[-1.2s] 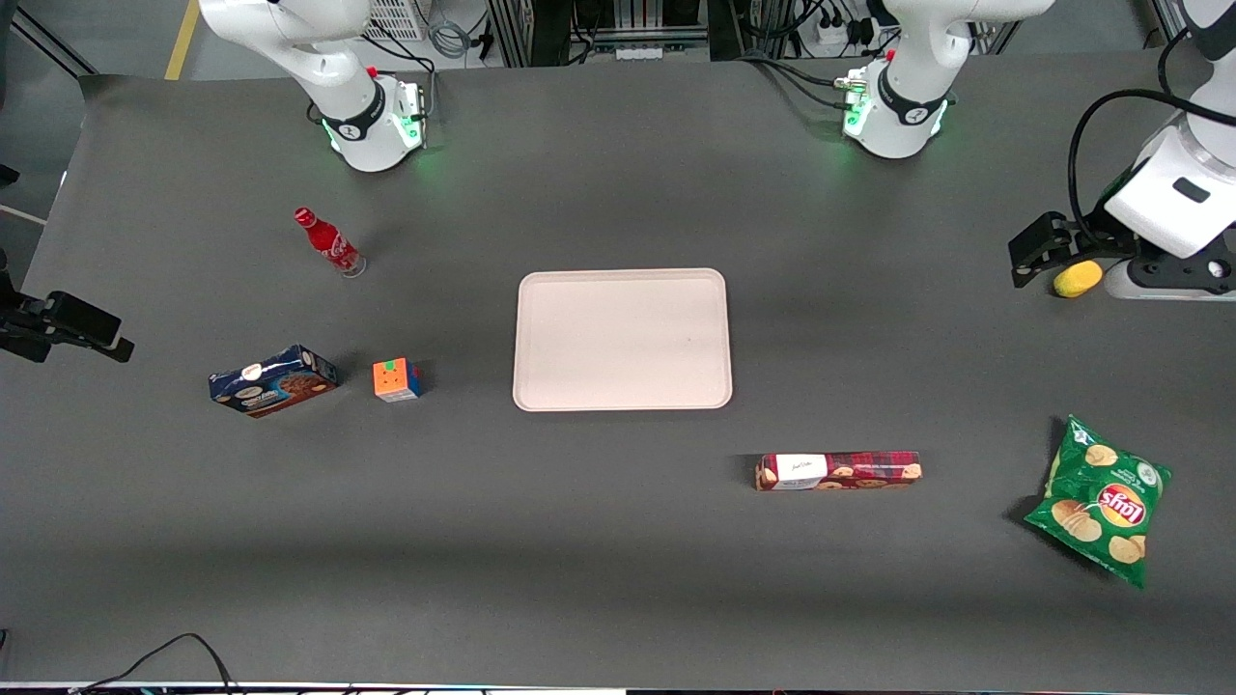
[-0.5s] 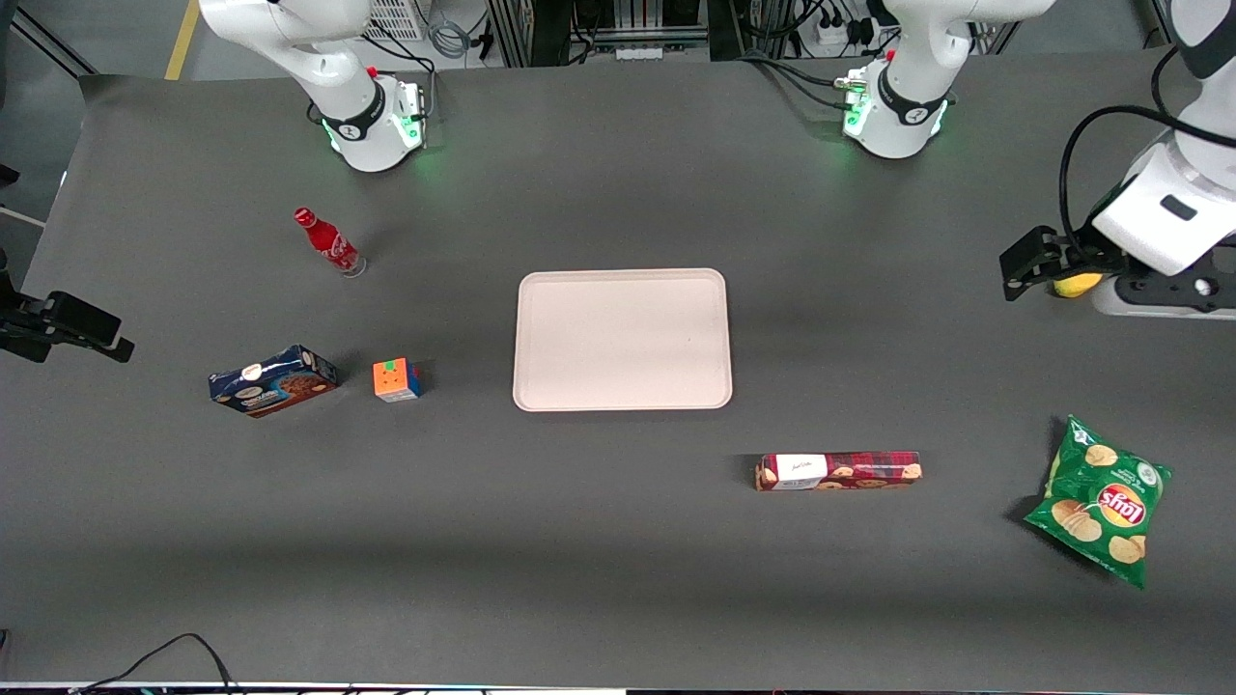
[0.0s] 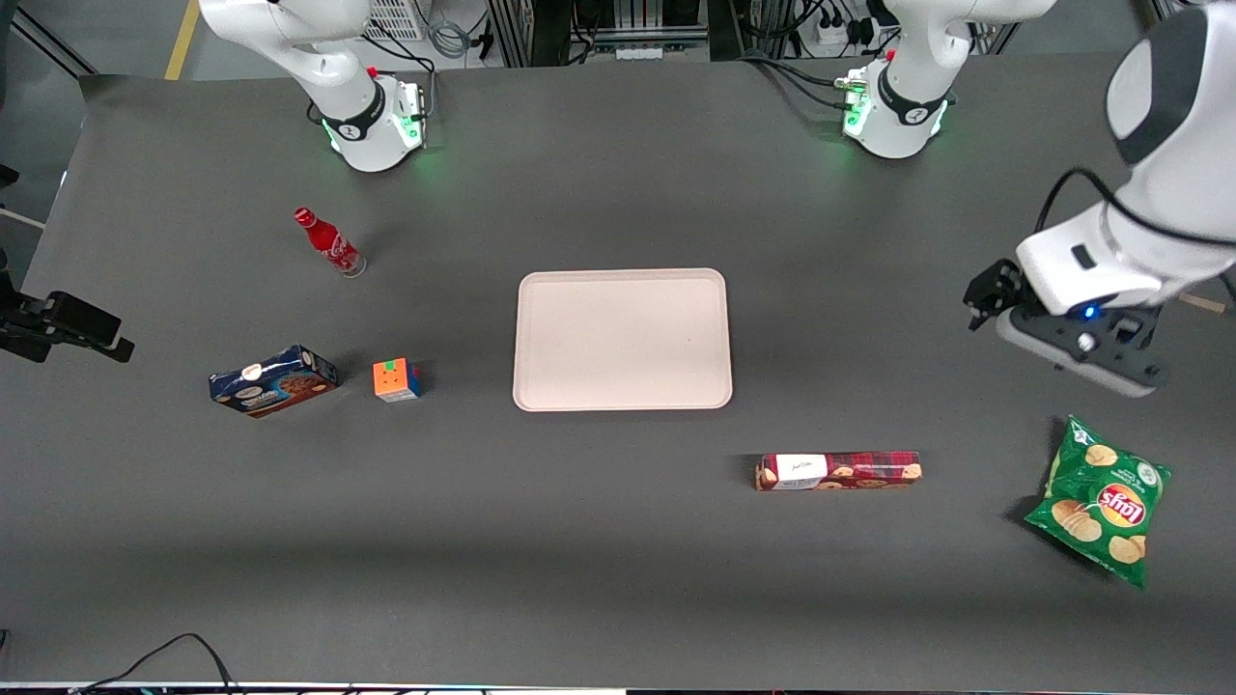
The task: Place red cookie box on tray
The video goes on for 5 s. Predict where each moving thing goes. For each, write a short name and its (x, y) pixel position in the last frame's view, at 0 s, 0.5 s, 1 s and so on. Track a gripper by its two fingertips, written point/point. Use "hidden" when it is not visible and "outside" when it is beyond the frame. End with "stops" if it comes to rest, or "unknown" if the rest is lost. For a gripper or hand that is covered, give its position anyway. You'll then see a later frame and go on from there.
red cookie box: (838, 471) (838, 471) (838, 471) (838, 471) (838, 471) (838, 471) (841, 474) (862, 470) (891, 418) (859, 358) (755, 325)
gripper: (974, 327)/(1052, 364) (970, 389)/(1010, 453) (887, 414)/(909, 475) (841, 422)/(858, 477) (828, 428)/(846, 481) (823, 436)/(842, 487) (825, 459)/(833, 482) (850, 479)/(855, 488) (889, 429)/(896, 435) (862, 340)/(871, 344) (747, 318)/(755, 320)

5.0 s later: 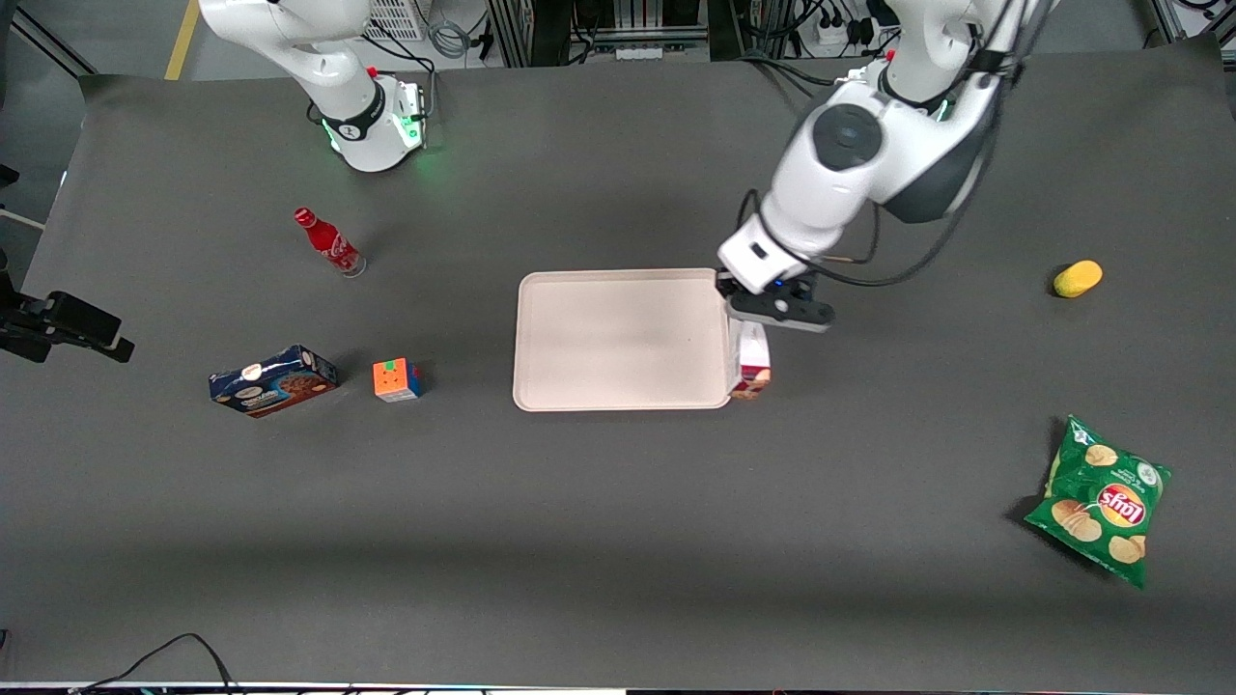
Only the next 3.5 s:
red cookie box: (747, 322) (729, 313) (715, 309) (710, 313) (709, 318) stops
gripper: (742, 317)/(750, 318) (720, 308)/(728, 309) (704, 308)/(711, 308) (701, 313)/(708, 313) (702, 321)/(709, 321) (700, 324)/(707, 324) (685, 330)/(723, 330) (722, 364)/(781, 368)

